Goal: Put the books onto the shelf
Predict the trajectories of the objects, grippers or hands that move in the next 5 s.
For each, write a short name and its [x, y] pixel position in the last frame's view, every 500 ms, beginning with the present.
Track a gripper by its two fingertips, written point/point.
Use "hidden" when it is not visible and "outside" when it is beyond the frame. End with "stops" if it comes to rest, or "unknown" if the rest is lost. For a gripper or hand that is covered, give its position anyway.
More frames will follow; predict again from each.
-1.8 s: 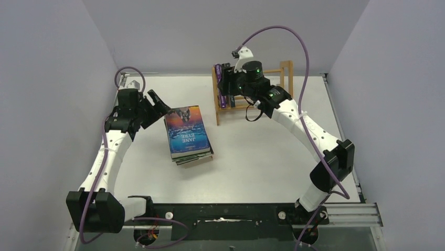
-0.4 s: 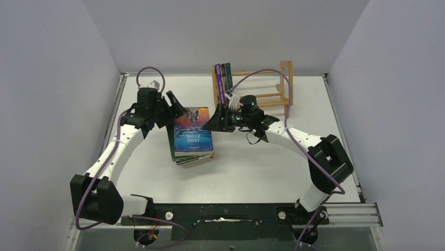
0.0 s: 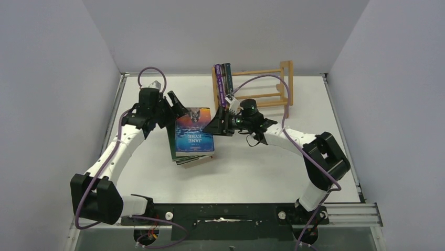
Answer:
blue Jane Eyre book: [194, 131] [198, 132] [204, 133] [206, 134] [212, 130] [238, 94] [256, 73] [252, 83] [242, 82] [236, 82] [236, 84]
robot's left gripper: [177, 119]/[189, 111] [182, 119]/[194, 112] [191, 118]/[203, 112] [194, 118]/[206, 111] [185, 112]/[198, 106] [166, 102]/[180, 95] [166, 105]/[181, 98] [165, 108]/[179, 100] [161, 109]/[176, 101] stops
robot's right gripper: [203, 132]/[210, 134] [202, 134]/[207, 137] [207, 133]/[211, 138] [206, 131]/[209, 135] [213, 128]/[215, 129] [243, 79]/[247, 79] [256, 73]/[260, 73] [249, 80]/[253, 80] [239, 79]/[242, 79] [231, 78]/[236, 78] [228, 70]/[237, 68]

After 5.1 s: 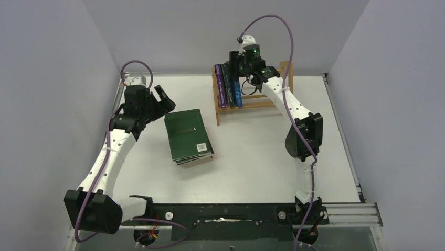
dark green book: [188, 135] [188, 135] [188, 135] [188, 135] [190, 135] [194, 135] [198, 135] [203, 135] [206, 132] [209, 128] [228, 95]
robot's left gripper: [160, 112]/[174, 104] [160, 112]/[175, 104] [163, 120]/[177, 111] [166, 123]/[179, 115] [170, 124]/[184, 116] [175, 124]/[189, 117] [179, 124]/[193, 117] [184, 124]/[198, 117] [192, 123]/[206, 117] [189, 118]/[204, 112] [160, 104]/[175, 95]
robot's right gripper: [229, 69]/[237, 68] [236, 65]/[248, 64] [220, 105]/[230, 102] [216, 122]/[226, 120] [210, 128]/[219, 127] [206, 133]/[214, 132] [204, 136]/[213, 137] [204, 139]/[212, 141] [209, 139]/[214, 141] [213, 132]/[213, 132] [226, 109]/[227, 108]

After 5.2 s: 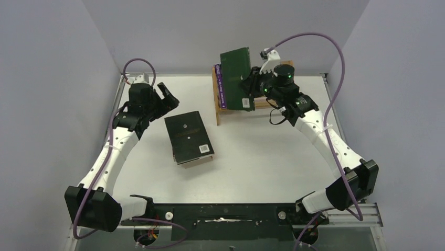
robot's left gripper: [164, 109]/[178, 101] [168, 111]/[182, 103] [169, 112]/[183, 104] [170, 113]/[183, 105] [170, 114]/[183, 106] [169, 115]/[183, 107] [170, 115]/[183, 107] [167, 123]/[181, 115] [166, 130]/[181, 121] [168, 130]/[182, 121] [173, 129]/[187, 121]
robot's right gripper: [240, 83]/[241, 83] [260, 67]/[262, 67] [254, 80]/[256, 80] [245, 81]/[247, 81] [241, 84]/[243, 84] [235, 79]/[242, 78] [231, 72]/[242, 69] [218, 120]/[227, 118] [211, 128]/[219, 127] [205, 137]/[214, 137] [203, 137]/[211, 138]

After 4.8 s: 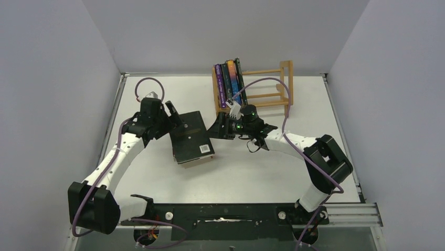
black book: [191, 137] [196, 137] [201, 137] [205, 138] [210, 134] [215, 123] [232, 89] [256, 62] [260, 67] [256, 74] [251, 79]
robot's left gripper: [170, 130]/[184, 121] [178, 128]/[192, 120] [184, 127]/[198, 120] [192, 127]/[205, 120] [192, 127]/[206, 121] [166, 115]/[182, 108] [162, 113]/[178, 106] [168, 118]/[183, 110] stops
robot's right gripper: [203, 136]/[211, 137] [203, 139]/[211, 140] [202, 141]/[209, 143] [204, 144]/[210, 146] [207, 140]/[210, 141] [212, 139]/[213, 139] [231, 91]/[233, 90] [256, 57]/[259, 57] [257, 71]/[260, 71] [254, 80]/[257, 79] [247, 84]/[249, 84]

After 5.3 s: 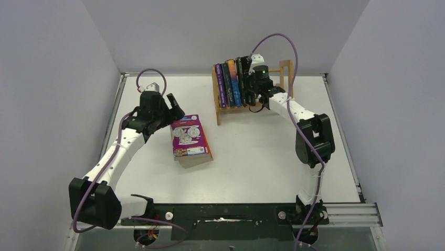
magenta illustrated book: [188, 137] [188, 137] [188, 137] [188, 137] [188, 137] [190, 136] [195, 136] [200, 136] [203, 136] [205, 135] [207, 129]
robot's left gripper: [169, 120]/[184, 113] [170, 120]/[184, 113] [170, 121]/[185, 114] [170, 125]/[184, 117] [169, 133]/[183, 125] [174, 133]/[188, 126] [181, 134]/[196, 128] [185, 134]/[200, 127] [189, 133]/[203, 127] [191, 132]/[206, 127] [192, 129]/[207, 124]
robot's right gripper: [245, 83]/[247, 83] [240, 82]/[246, 81] [233, 70]/[244, 68] [216, 114]/[227, 111] [207, 132]/[216, 131] [202, 138]/[211, 138] [202, 141]/[210, 142] [202, 144]/[210, 145] [203, 143]/[211, 144] [206, 142]/[211, 144] [210, 140]/[212, 140]

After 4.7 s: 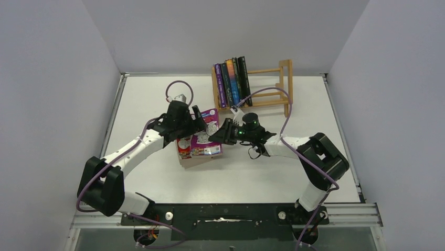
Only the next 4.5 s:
magenta illustrated book: [206, 133] [209, 126] [232, 103] [256, 81] [268, 68] [262, 74] [256, 79] [252, 82] stops
robot's left gripper: [193, 132]/[208, 126] [174, 116]/[190, 109] [168, 118]/[183, 110] [171, 119]/[186, 111] [172, 119]/[187, 112] [173, 120]/[188, 113] [173, 121]/[188, 114] [173, 121]/[187, 114] [173, 122]/[187, 114] [172, 130]/[186, 123]
robot's right gripper: [209, 140]/[211, 141] [212, 132]/[214, 131] [245, 79]/[249, 78] [272, 67]/[277, 66] [265, 79]/[269, 78] [256, 88]/[260, 87] [250, 88]/[254, 87] [245, 86]/[254, 84] [239, 74]/[251, 71] [220, 122]/[229, 119]

